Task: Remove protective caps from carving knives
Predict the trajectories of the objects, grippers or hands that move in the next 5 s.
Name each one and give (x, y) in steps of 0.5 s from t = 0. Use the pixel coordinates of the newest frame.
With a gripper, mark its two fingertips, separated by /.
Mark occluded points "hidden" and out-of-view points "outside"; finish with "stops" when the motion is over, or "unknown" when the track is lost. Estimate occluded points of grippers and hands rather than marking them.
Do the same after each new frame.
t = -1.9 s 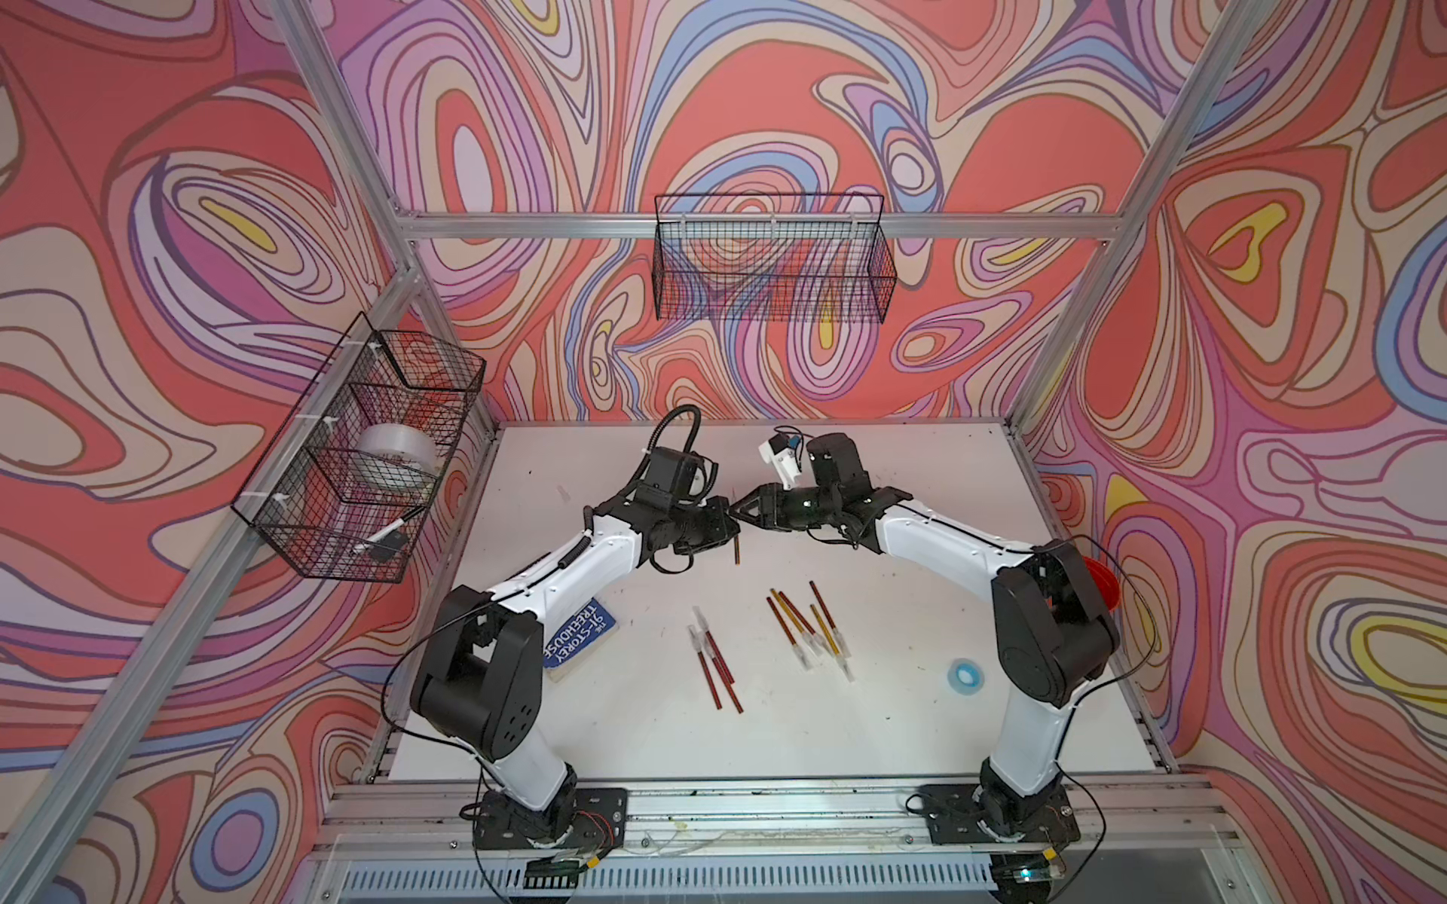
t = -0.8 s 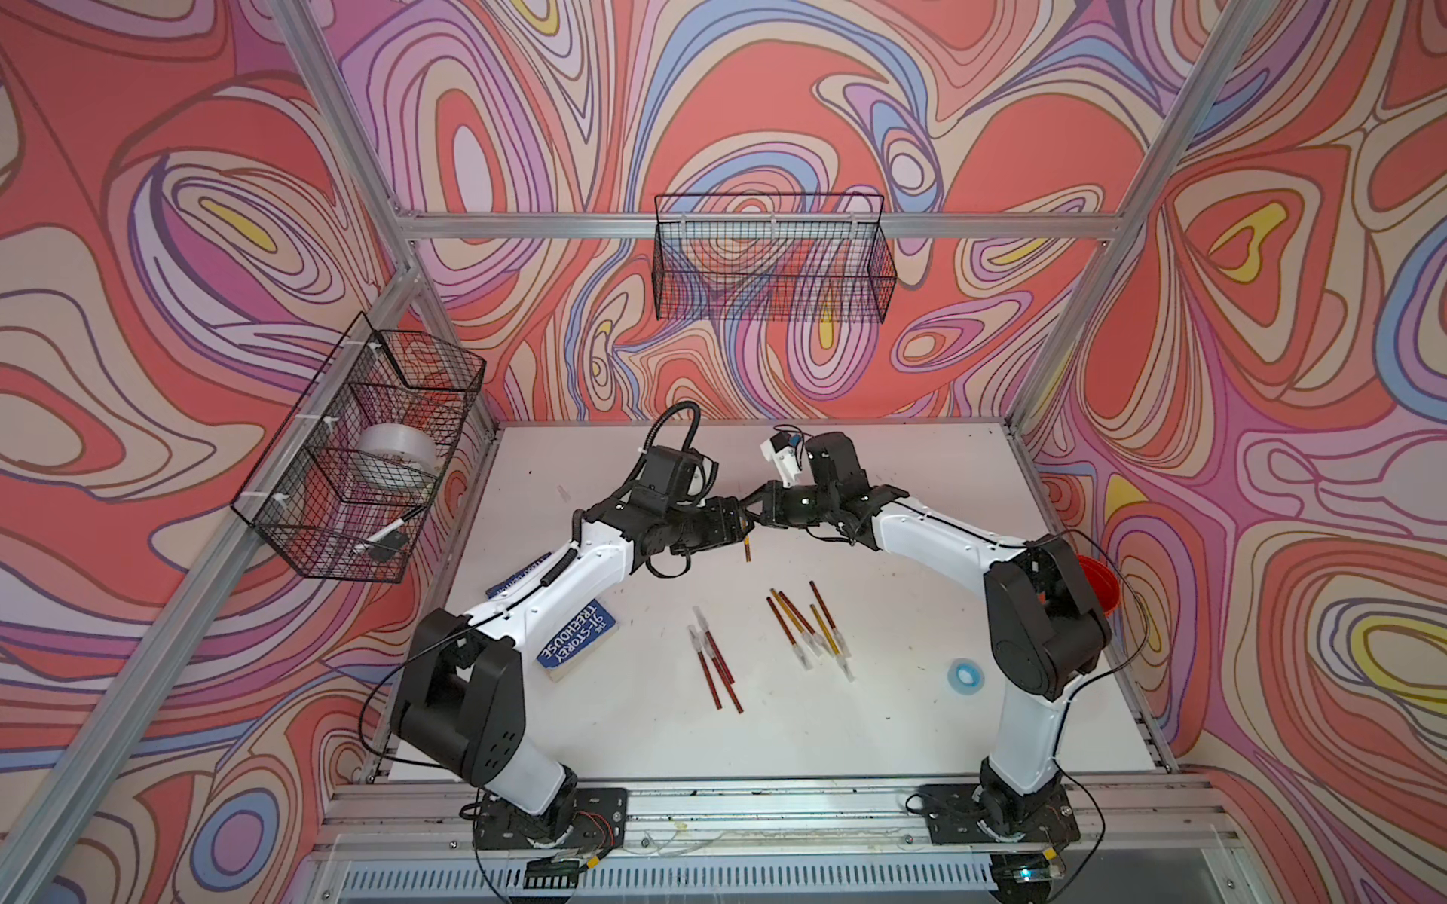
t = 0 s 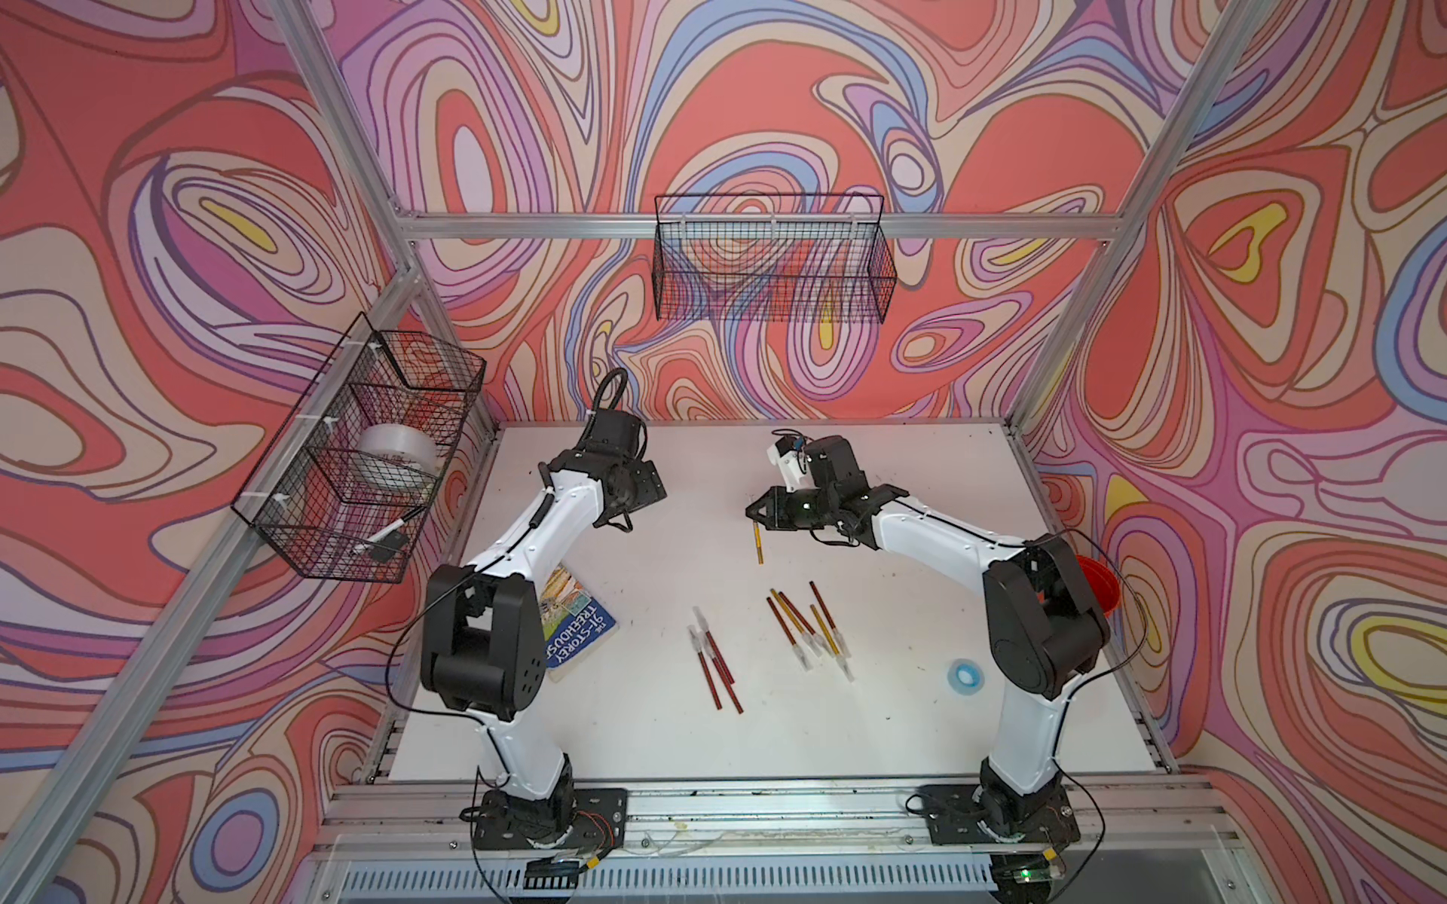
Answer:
gold-handled carving knife: (755, 536) (792, 535) (829, 534) (846, 533) stops
robot's left gripper: (612, 508)/(653, 489) (560, 486)/(598, 471) (561, 491)/(600, 476) (566, 504)/(607, 488) (563, 501)/(604, 486) (544, 480)/(582, 465) (554, 484)/(579, 476) (559, 486)/(583, 478) (553, 492)/(573, 485) (553, 493)/(563, 489) (561, 506)/(564, 505)
robot's right gripper: (748, 511)/(750, 511) (754, 509)/(756, 510) (828, 513)/(830, 513) (843, 521)/(848, 521) stops

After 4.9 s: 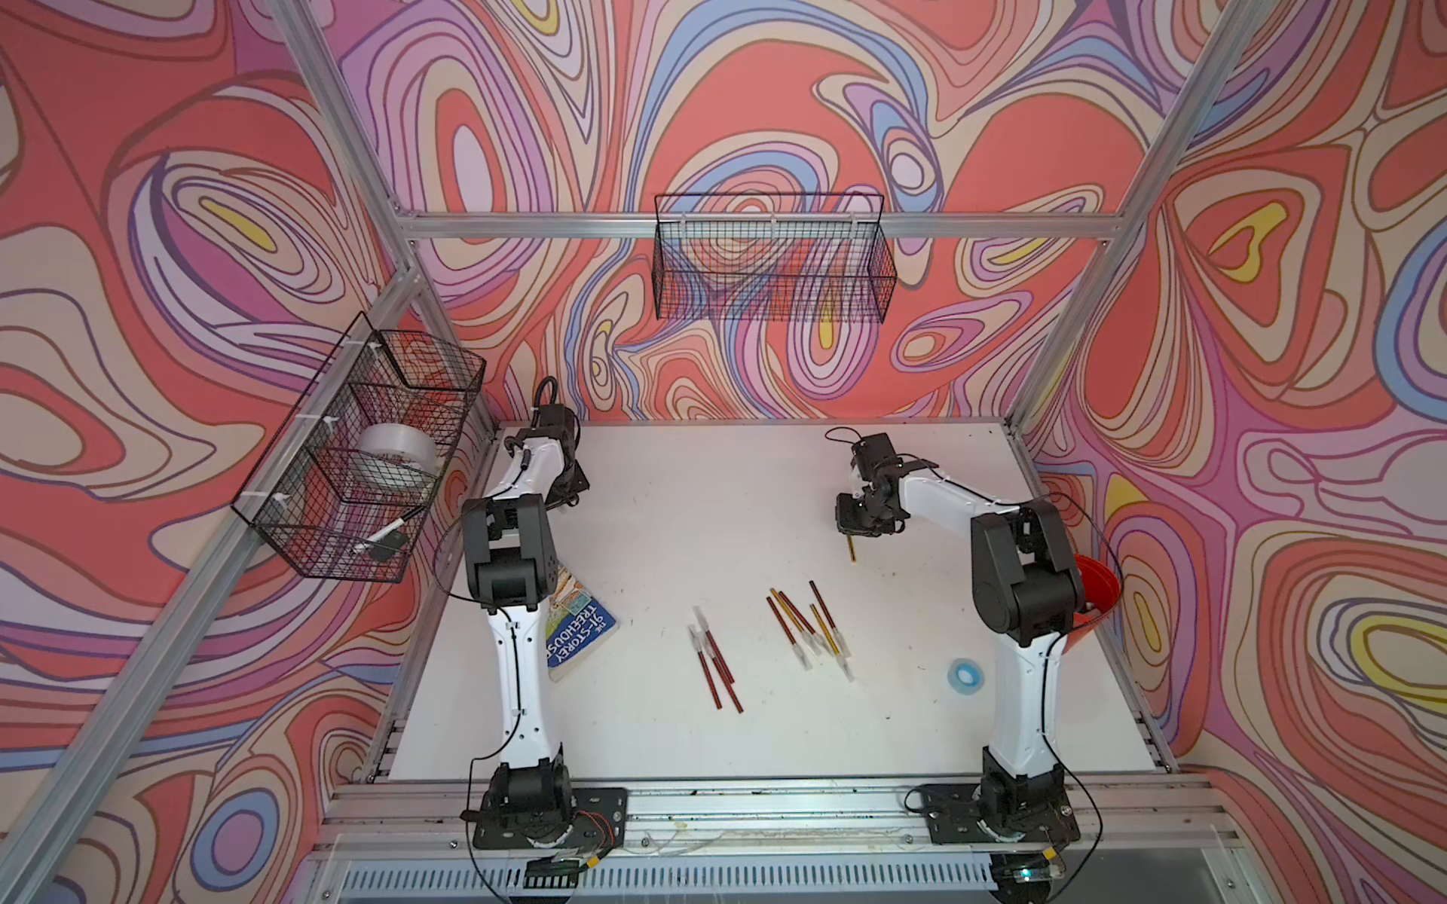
red-handled carving knife: (715, 649) (715, 649) (715, 649) (715, 649) (715, 649) (715, 649) (715, 649) (715, 649) (715, 648) (720, 641) (732, 626)
robot's left gripper: (559, 501)/(561, 500) (591, 511)/(595, 510) (590, 514)/(606, 509) (583, 508)/(610, 499) (575, 489)/(611, 476) (630, 492)/(677, 479) (632, 532)/(677, 516) (620, 553)/(665, 533) (594, 562)/(640, 536) (589, 565)/(635, 538) (591, 573)/(637, 547)
robot's right gripper: (841, 529)/(852, 530) (840, 532)/(850, 533) (835, 529)/(851, 531) (835, 529)/(853, 531) (847, 511)/(865, 514) (840, 577)/(851, 576) (807, 625)/(816, 623) (749, 638)/(758, 634) (714, 647)/(723, 642) (708, 635)/(715, 632) (721, 619)/(723, 618)

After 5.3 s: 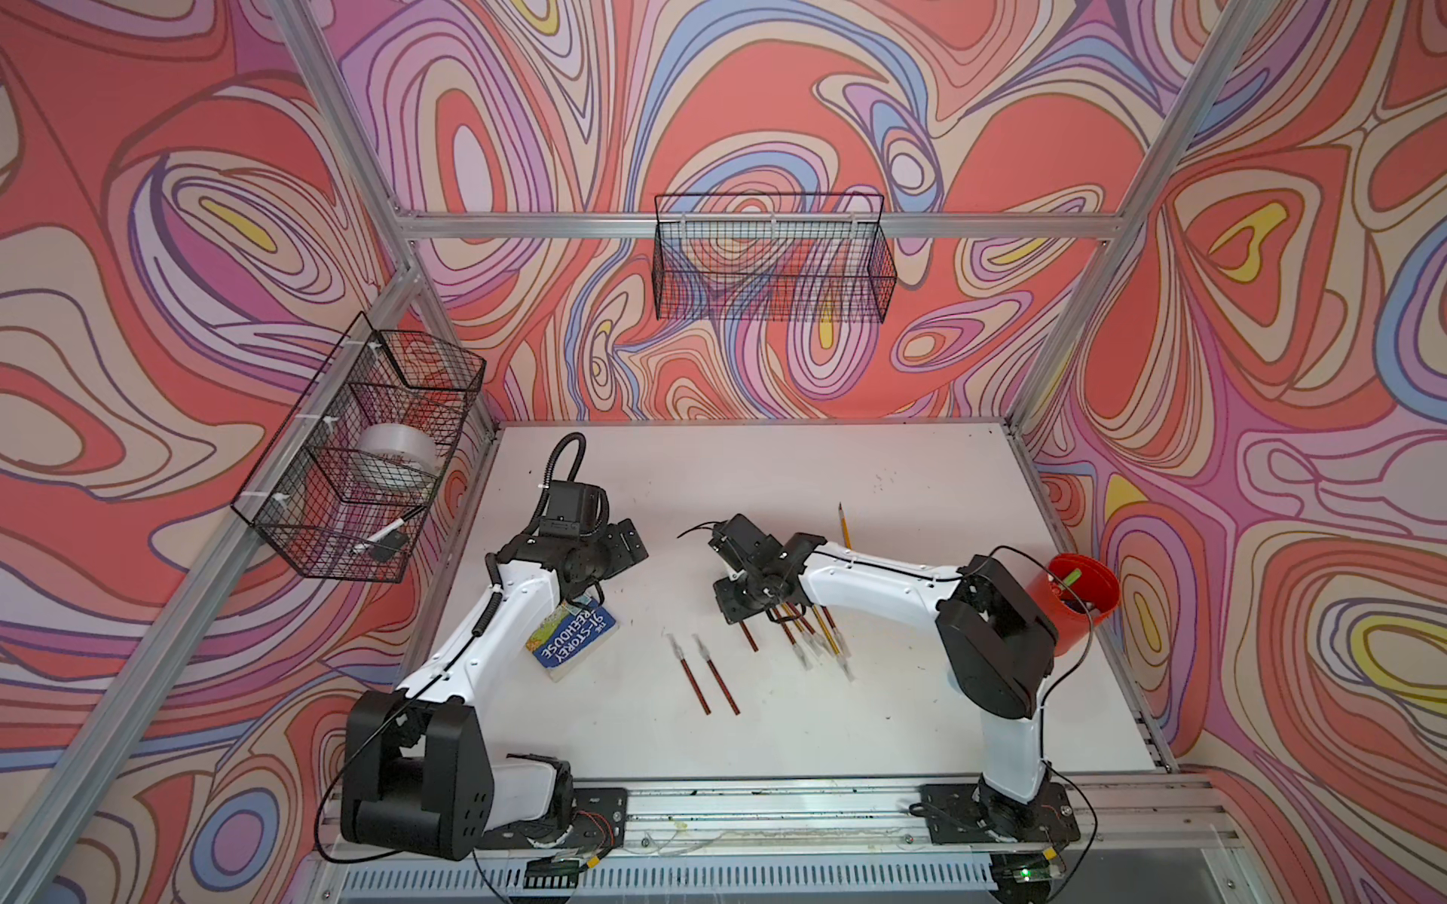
red-handled carving knife: (742, 615) (753, 560) (763, 537) (771, 517) (769, 511) (765, 511) (766, 515) (764, 511) (762, 518) (729, 522) (660, 522)
robot's left gripper: (594, 571)/(640, 545) (658, 551)/(703, 535) (740, 523)/(777, 521) (759, 520)/(789, 521) (766, 510)/(779, 511) (769, 510)/(771, 510) (771, 510)/(774, 510) (770, 508)/(773, 508) (763, 507)/(766, 507) (745, 533)/(748, 533) (655, 519)/(658, 518)
robot's right gripper: (730, 604)/(732, 603) (742, 539)/(745, 539) (759, 503)/(761, 503) (761, 491)/(763, 491) (759, 489)/(761, 489) (763, 490)/(765, 490) (758, 476)/(767, 479) (764, 467)/(767, 468) (758, 455)/(762, 456) (769, 418)/(772, 420) (735, 498)/(739, 499)

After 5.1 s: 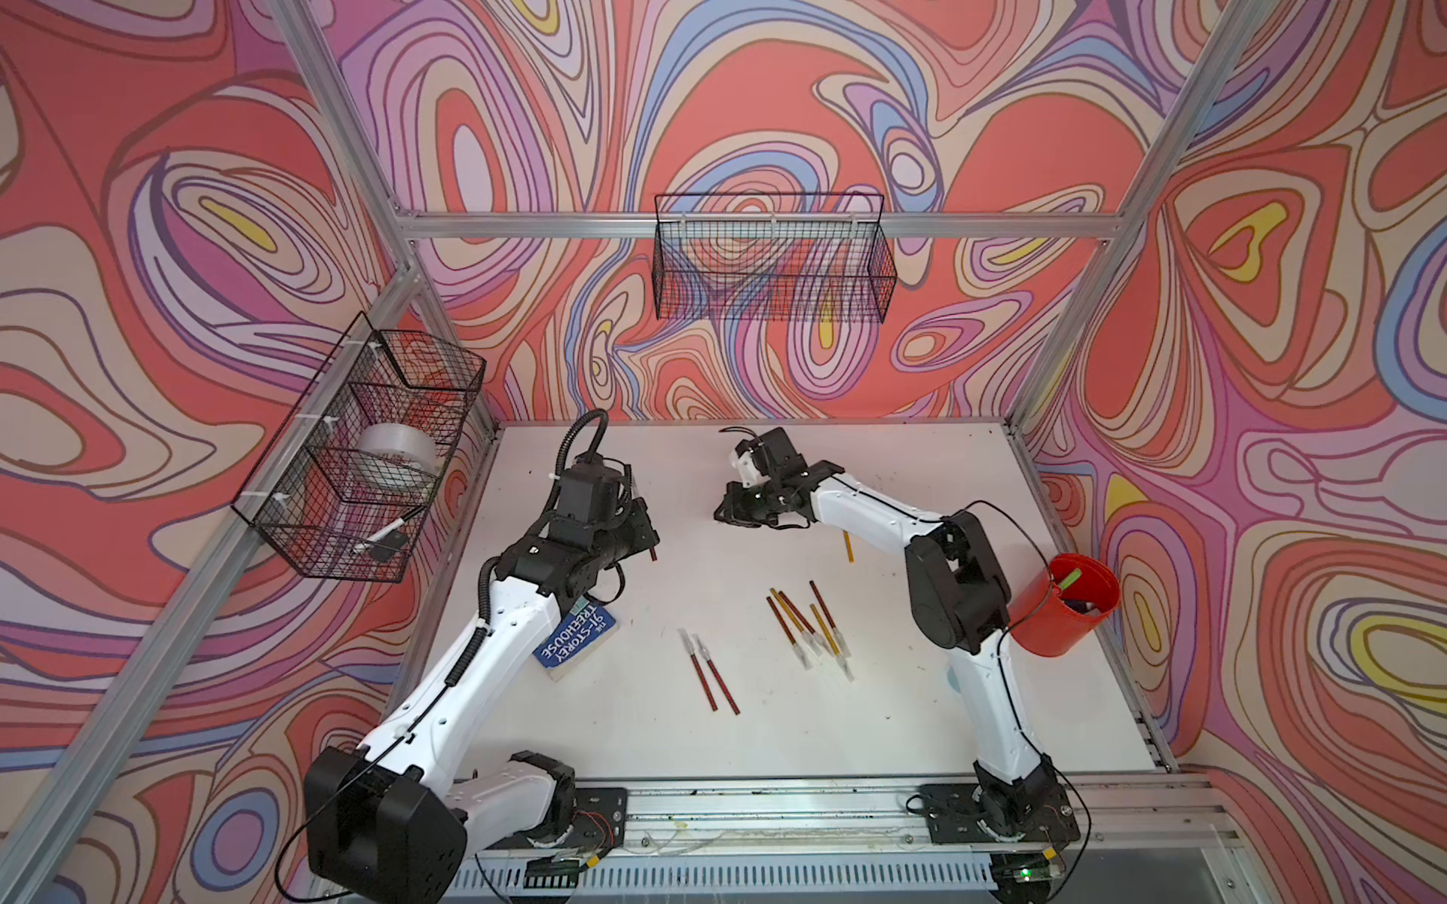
red-handled carving knife: (644, 522) (628, 514) (637, 520) (642, 522) (655, 519) (706, 515) (778, 514) (809, 523) (817, 534) stops
robot's left gripper: (646, 520)/(649, 519) (620, 509)/(623, 507) (631, 516)/(634, 514) (636, 517)/(639, 516) (640, 518)/(642, 517) (707, 510)/(710, 509) (786, 507)/(788, 507) (813, 524)/(816, 524) (820, 537)/(823, 537) stops
robot's right gripper: (718, 514)/(722, 515) (653, 539)/(658, 539) (645, 548)/(650, 548) (639, 547)/(649, 547) (659, 545)/(668, 546) (763, 481)/(771, 483) (889, 511)/(895, 513) (914, 533)/(920, 535) (891, 533)/(896, 534) (840, 510)/(851, 516) (816, 514)/(827, 520)

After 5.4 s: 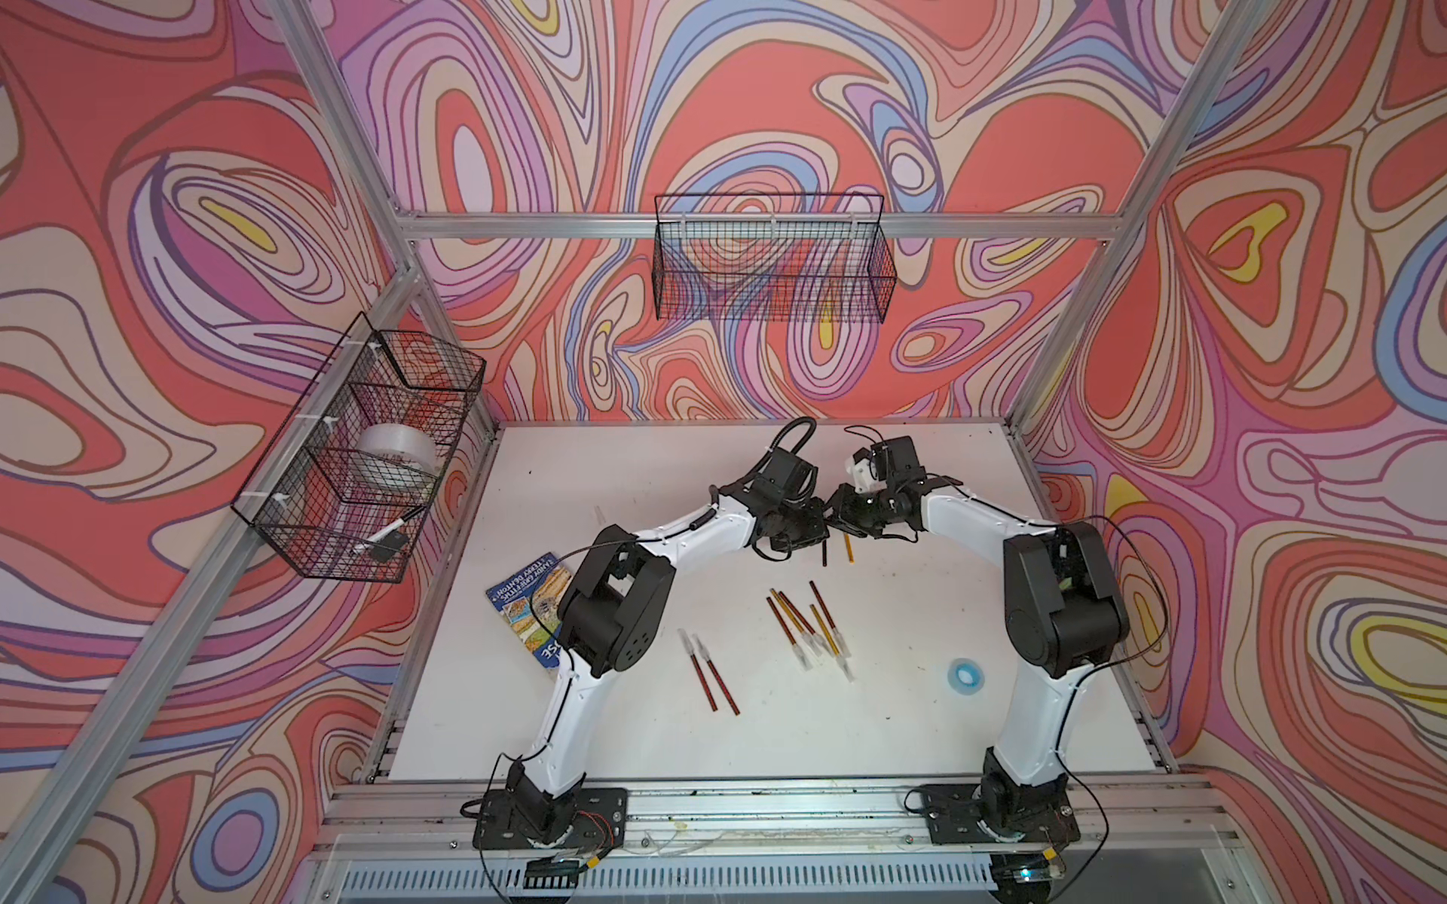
robot's left gripper: (827, 536)/(829, 535) (825, 537)/(831, 535) (785, 552)/(832, 538) (734, 554)/(782, 537) (711, 553)/(760, 535) (709, 553)/(758, 536) (699, 546)/(749, 530) (674, 569)/(726, 553) (665, 573)/(717, 555) (660, 570)/(713, 552) (655, 586)/(708, 568)
robot's right gripper: (815, 517)/(825, 522) (816, 519)/(818, 520) (823, 508)/(826, 509) (816, 517)/(819, 518) (817, 517)/(825, 517) (816, 517)/(826, 517) (821, 514)/(832, 515) (828, 531)/(840, 531) (821, 559)/(834, 559) (797, 605)/(811, 602) (793, 640)/(807, 636)

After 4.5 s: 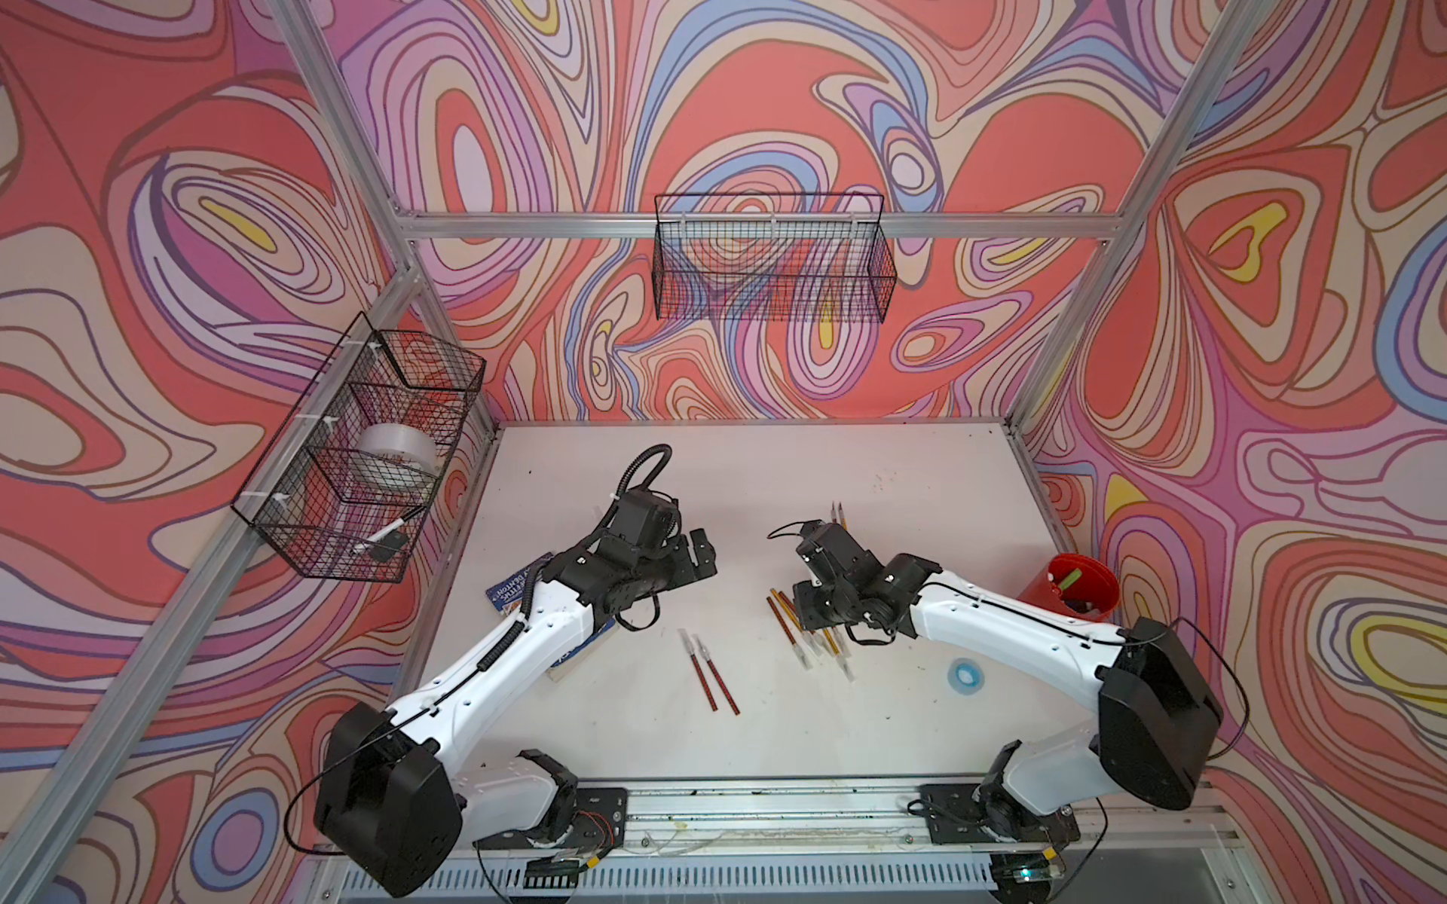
red-handled carving knife: (721, 676) (721, 676) (721, 676) (721, 676) (721, 676) (721, 676) (721, 676) (730, 662) (733, 618) (735, 573) (737, 538)
robot's left gripper: (660, 570)/(713, 552) (655, 586)/(708, 568) (647, 612)/(699, 594) (625, 622)/(676, 597) (607, 632)/(659, 603) (602, 635)/(653, 606) (602, 633)/(653, 604) (608, 634)/(658, 605) (621, 610)/(671, 586) (648, 583)/(695, 569) (687, 561)/(726, 553)
robot's right gripper: (797, 605)/(811, 602) (793, 640)/(807, 636) (772, 645)/(786, 640) (714, 666)/(728, 659) (706, 669)/(719, 661) (707, 667)/(717, 661) (710, 664)/(717, 661) (720, 649)/(724, 647) (732, 620)/(735, 619) (727, 562)/(730, 562) (728, 515)/(730, 516)

